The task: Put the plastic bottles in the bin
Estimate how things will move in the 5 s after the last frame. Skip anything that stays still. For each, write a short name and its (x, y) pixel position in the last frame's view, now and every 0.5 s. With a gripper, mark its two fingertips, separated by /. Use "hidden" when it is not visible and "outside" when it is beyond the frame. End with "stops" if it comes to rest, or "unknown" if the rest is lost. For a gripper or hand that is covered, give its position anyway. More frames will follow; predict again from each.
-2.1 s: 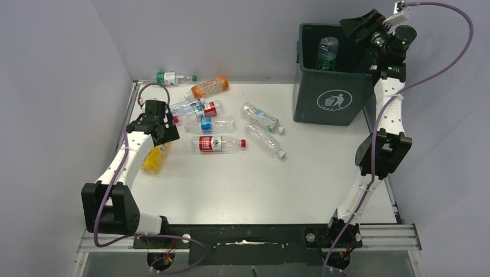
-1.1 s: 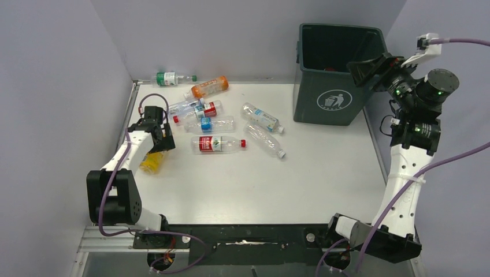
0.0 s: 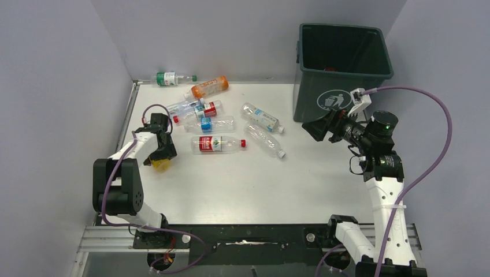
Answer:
yellow bottle: (161, 151) (162, 150) (167, 140) (203, 133) (239, 128) (272, 131) (294, 131) (304, 118) (327, 84) (349, 48) (351, 36)
robot's left gripper: (151, 164)/(167, 159) (155, 165)/(167, 161) (163, 152)/(175, 148) (199, 136)/(212, 134) (235, 140)/(248, 141) (271, 150)/(283, 154) (281, 151)/(292, 157) (281, 143)/(295, 151) (259, 124)/(278, 133) (243, 126)/(262, 134) (239, 126)/(259, 133)
robot's right gripper: (303, 124)/(319, 122) (303, 124)/(318, 122) (301, 124)/(316, 123) (295, 118)/(310, 120) (297, 117)/(313, 120) (292, 110)/(307, 115) (290, 105)/(301, 109) (294, 96)/(300, 98) (358, 43)/(364, 46) (374, 17)/(377, 20) (374, 4)/(378, 7)

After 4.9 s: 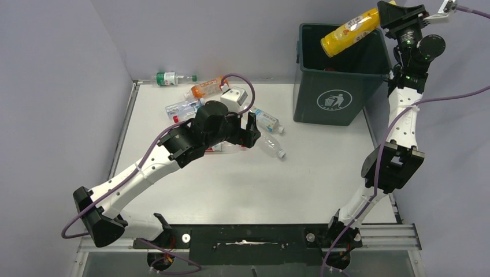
yellow bottle: (354, 31) (336, 63) (328, 78) hidden hidden hidden hidden hidden hidden hidden hidden
robot's left gripper: (239, 126)/(259, 133) (238, 130)/(257, 138) (236, 133)/(255, 141) (235, 140)/(253, 147) (235, 139)/(253, 147) (238, 141)/(256, 148) (235, 139)/(254, 145) (234, 141)/(253, 146) (235, 143)/(254, 148) (234, 139)/(253, 144) (219, 140)/(239, 144)
robot's right gripper: (379, 3)/(382, 6) (339, 23)/(358, 27) (336, 88)/(361, 88) (331, 152)/(353, 157) (334, 146)/(356, 152) (332, 139)/(353, 143) stops

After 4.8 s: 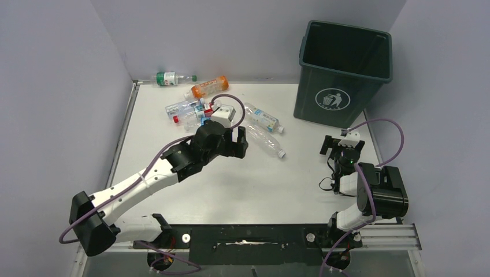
large red-label bottle with red cap: hidden (218, 144) (218, 144) (218, 144) (218, 144) (218, 145) (218, 149) (225, 148) (225, 148) (237, 120) (258, 90)
robot's left gripper: (226, 139)/(246, 144) (209, 140)/(230, 143) (205, 137)/(227, 139) (199, 127)/(220, 127) (207, 127)/(226, 132) (207, 135)/(225, 140) (210, 143)/(227, 149) (213, 156)/(231, 162) (218, 157)/(228, 160) (231, 128)/(242, 131) (251, 95)/(262, 98)
robot's right gripper: (328, 140)/(349, 143) (328, 140)/(349, 143) (329, 111)/(353, 110) (316, 124)/(334, 128) (307, 135)/(323, 140) (304, 139)/(319, 144) (302, 143)/(318, 147) stops

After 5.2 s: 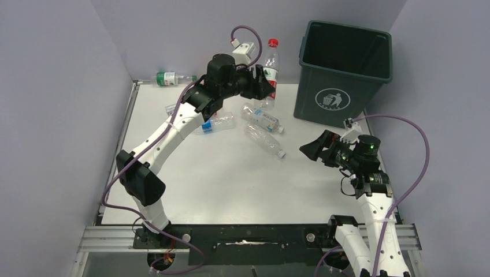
large red-label bottle with red cap: (269, 76) (291, 46) (300, 38) (292, 62) (281, 104) (281, 109) (284, 103) (314, 71) (348, 42) (341, 49) (321, 64)
robot's left gripper: (263, 85)/(273, 88) (291, 51)/(299, 53) (300, 43)/(306, 45) (288, 76)/(295, 78) (274, 115)/(280, 120) (275, 135)/(281, 141) (268, 131)/(280, 141) (241, 112)/(258, 121) (230, 120)/(248, 127) (226, 122)/(244, 129) (221, 129)/(239, 135)
robot's right gripper: (301, 148)/(316, 152) (301, 149)/(316, 153) (303, 150)/(318, 155) (304, 140)/(320, 144) (300, 119)/(313, 123) (273, 117)/(285, 119) (269, 113)/(278, 114) (306, 56)/(315, 60) (348, 25)/(356, 31) (344, 30)/(357, 38) (339, 29)/(359, 35)

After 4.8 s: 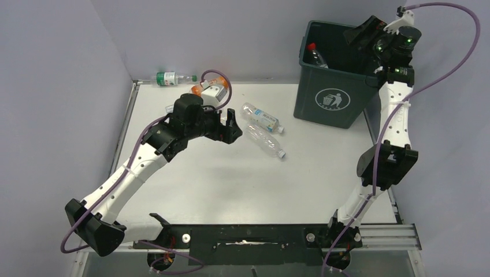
clear unlabelled bottle: (265, 140) (265, 140) (265, 140) (265, 140) (265, 140) (261, 141) (255, 144) (255, 117) (287, 65) (315, 36) (340, 26)
robot's left gripper: (223, 125)/(241, 132) (220, 130)/(239, 133) (220, 132)/(238, 135) (218, 133)/(237, 135) (217, 136)/(235, 138) (215, 143)/(233, 145) (212, 149)/(230, 151) (209, 146)/(228, 146) (209, 146)/(227, 146) stops
robot's right gripper: (344, 32)/(360, 39) (307, 54)/(330, 53) (275, 128)/(293, 125) (268, 142)/(284, 137) (268, 150)/(283, 144) (265, 153)/(276, 148) (262, 156)/(269, 152) (262, 134)/(270, 129) (287, 79)/(298, 75) (314, 50)/(325, 48) (340, 35)/(351, 36)

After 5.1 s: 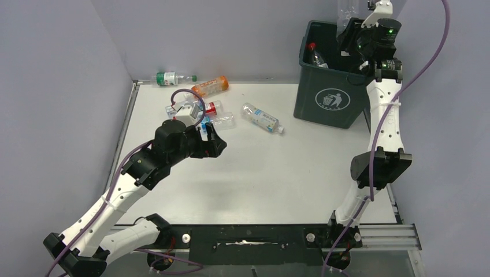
bottle with pale blue and white label: (262, 118) (262, 118) (262, 118) (262, 118) (262, 118) (261, 118) (261, 119) (260, 119) (258, 119) (255, 114) (254, 109)
robot's right gripper: (340, 37)/(351, 37) (340, 34)/(361, 36) (321, 50)/(343, 50) (276, 97)/(296, 89) (270, 124)/(286, 118) (281, 125)/(292, 121) (280, 132)/(292, 128) (275, 135)/(286, 130) (272, 135)/(279, 131) (269, 138)/(274, 135) (272, 109)/(277, 106)

